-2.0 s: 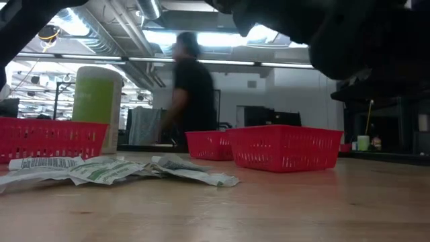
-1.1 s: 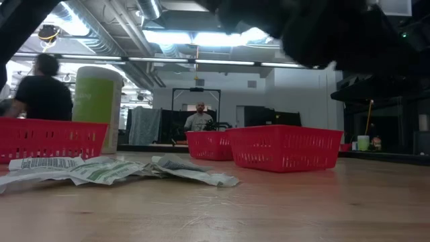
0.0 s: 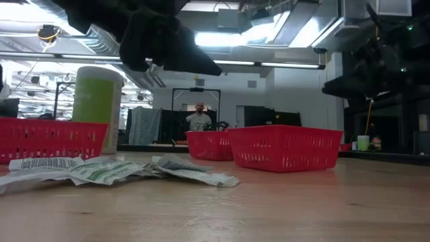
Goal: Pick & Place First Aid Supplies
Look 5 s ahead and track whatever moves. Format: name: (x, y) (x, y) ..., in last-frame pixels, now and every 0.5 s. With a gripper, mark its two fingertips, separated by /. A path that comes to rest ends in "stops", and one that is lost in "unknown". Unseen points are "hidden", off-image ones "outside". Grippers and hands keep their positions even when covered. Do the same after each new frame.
red plastic basket: hidden hidden hidden hidden hidden (422, 153) (382, 154) (352, 152) stops
robot's left gripper: (220, 72)/(220, 72) (218, 74)/(218, 74) (218, 75)/(218, 75) (217, 77)/(217, 77) (219, 74)/(219, 74) (220, 74)/(220, 74) (217, 79)/(217, 79) (214, 71)/(214, 72) (215, 72)/(215, 72) (214, 80)/(214, 80) (211, 86)/(211, 87)
robot's right gripper: (325, 96)/(323, 100) (329, 79)/(324, 86) (343, 48)/(334, 63) outside outside outside (295, 127)/(284, 131) (296, 50)/(287, 59) (326, 74)/(317, 79) (338, 89)/(330, 92) (341, 84)/(335, 86)

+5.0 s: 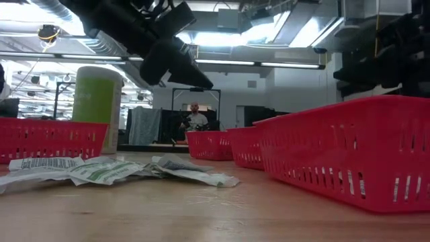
long off-white bandage packet: (161, 161) (161, 161) (161, 161) (161, 161) (161, 161) (161, 161) (161, 161) (161, 161) (161, 161) (161, 161) (178, 145)
robot's left gripper: (211, 86)/(211, 87) (183, 110)/(183, 110) (165, 124)/(163, 124) (176, 137)/(171, 139) (173, 169)/(166, 173) (168, 170)/(168, 170) (187, 134)/(187, 134) (178, 145)/(171, 147) (177, 167)/(164, 173) (165, 172)/(165, 172) (190, 142)/(190, 142)

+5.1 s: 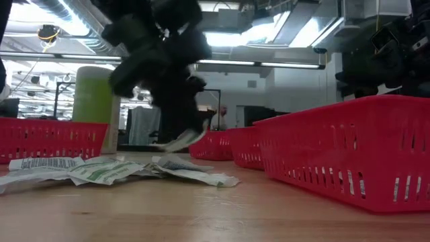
long off-white bandage packet: (183, 141) (244, 96) (269, 90) (266, 109) hidden hidden hidden hidden hidden hidden hidden
robot's left gripper: (201, 129)/(201, 129) (259, 64)/(259, 64) (278, 78)/(278, 78) (269, 94)/(269, 95) (268, 95)/(268, 98) (262, 72)/(261, 74) (250, 78)/(247, 81) (204, 80)/(196, 83) (164, 122)/(152, 125) (171, 129)/(155, 134) (175, 150)/(158, 155)

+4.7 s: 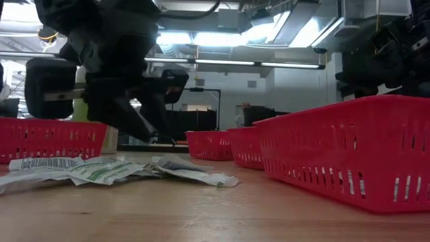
white square wipe packet: (177, 163) (182, 165) (179, 165) (199, 155) (220, 112) (228, 77) (255, 41) (289, 33) (312, 49) (319, 57) (318, 57)
robot's left gripper: (166, 135)/(148, 139) (184, 162)/(170, 168) (179, 172)/(175, 174) (188, 153)/(187, 153) (207, 111)/(207, 111) (213, 77)/(213, 78) (242, 48)/(242, 48) (261, 28)/(260, 28) (293, 50)/(293, 50) (295, 62)/(295, 62) (296, 62)/(295, 62)

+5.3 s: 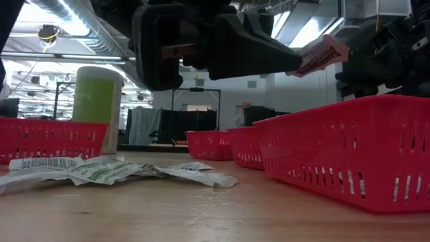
small blue and white packet: (187, 167) (187, 167) (187, 167) (187, 167) (187, 167) (188, 167) (190, 168) (192, 159) (205, 118) (217, 83) (226, 72)
robot's left gripper: (295, 63)/(295, 63) (300, 65)/(296, 67) (290, 70)/(282, 75) (239, 77)/(232, 80) (194, 122)/(185, 125) (195, 160)/(186, 164) (191, 173)/(186, 175) (195, 158)/(195, 158) (214, 104)/(214, 104) (219, 81)/(219, 81) (232, 66)/(232, 66)

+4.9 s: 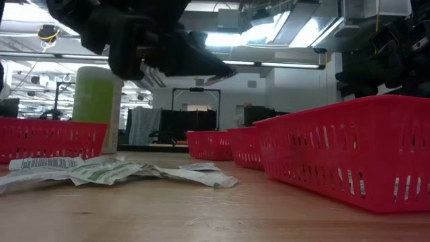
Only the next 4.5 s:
small blue and white packet: (221, 77) (244, 54) (255, 35) (279, 52) (303, 70) hidden hidden hidden hidden hidden
robot's left gripper: (228, 71)/(228, 71) (246, 51)/(246, 51) (256, 31)/(256, 31) (264, 11)/(264, 11) (306, 64)/(306, 64) (309, 85)/(308, 86) (290, 71)/(287, 72) (245, 65)/(242, 65) (226, 84)/(225, 84) (181, 73)/(181, 73)

